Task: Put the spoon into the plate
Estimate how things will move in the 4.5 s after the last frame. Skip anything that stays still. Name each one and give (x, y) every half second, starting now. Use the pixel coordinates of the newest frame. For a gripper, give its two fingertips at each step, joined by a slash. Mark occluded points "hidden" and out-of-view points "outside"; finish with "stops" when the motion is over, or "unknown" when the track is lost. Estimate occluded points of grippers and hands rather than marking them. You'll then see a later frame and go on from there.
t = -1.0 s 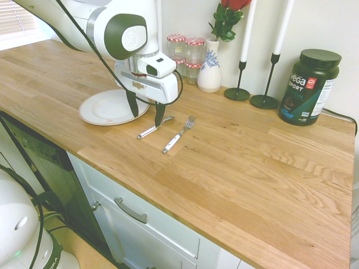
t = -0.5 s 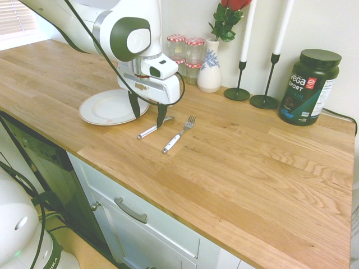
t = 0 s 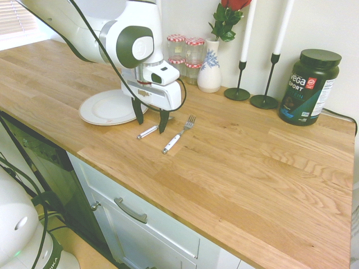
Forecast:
white-handled spoon: (156, 127) (156, 127) (156, 127) (157, 127) (158, 128) (157, 123) (122, 95) (110, 96) (109, 101) (110, 105)
robot gripper: (141, 124)/(161, 134) (143, 127)/(161, 136) (142, 129)/(160, 139) (145, 131)/(157, 137) (148, 133)/(154, 135) (147, 128)/(152, 130) (113, 99)/(118, 101) (101, 101)/(106, 103) (101, 106)/(105, 108) (102, 110)/(105, 112)

